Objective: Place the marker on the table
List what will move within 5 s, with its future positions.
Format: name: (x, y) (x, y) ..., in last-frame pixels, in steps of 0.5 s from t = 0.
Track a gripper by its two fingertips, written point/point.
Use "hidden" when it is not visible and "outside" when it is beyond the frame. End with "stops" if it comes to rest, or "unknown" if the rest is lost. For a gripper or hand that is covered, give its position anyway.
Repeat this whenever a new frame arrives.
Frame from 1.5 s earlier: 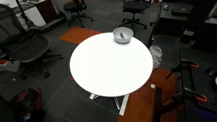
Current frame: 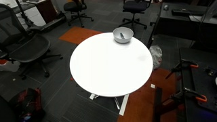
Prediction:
gripper: outside/(137, 1) (146, 8)/(132, 9) (140, 15)/(127, 17) (139, 17)/(127, 19) (138, 21)/(126, 21) (136, 22)/(124, 23) (134, 26)/(123, 28) (132, 28)/(121, 30) (129, 30)/(119, 32) (128, 32)/(118, 33) (127, 34)/(117, 35)

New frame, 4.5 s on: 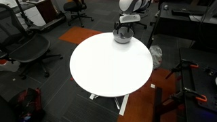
green-capped marker: (123, 37) (123, 37) (123, 37) (122, 37) (122, 36) (124, 33) (127, 33) (128, 36) (128, 43) (127, 51) (125, 55)
gripper: (128, 32)/(118, 33) (127, 34)/(117, 35) (125, 36)/(119, 37) (122, 37)/(121, 37) (122, 35)/(120, 35) (123, 32)/(122, 32) (125, 30)/(123, 31) (125, 34)/(123, 35) (123, 40)/(122, 42) (121, 49)/(120, 51) (120, 54)/(119, 56)

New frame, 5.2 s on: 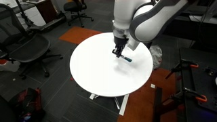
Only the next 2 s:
gripper: (119, 55)/(118, 57) (117, 55)/(116, 57) (118, 52)/(113, 58) (119, 48)/(113, 56) (124, 44)/(118, 52)

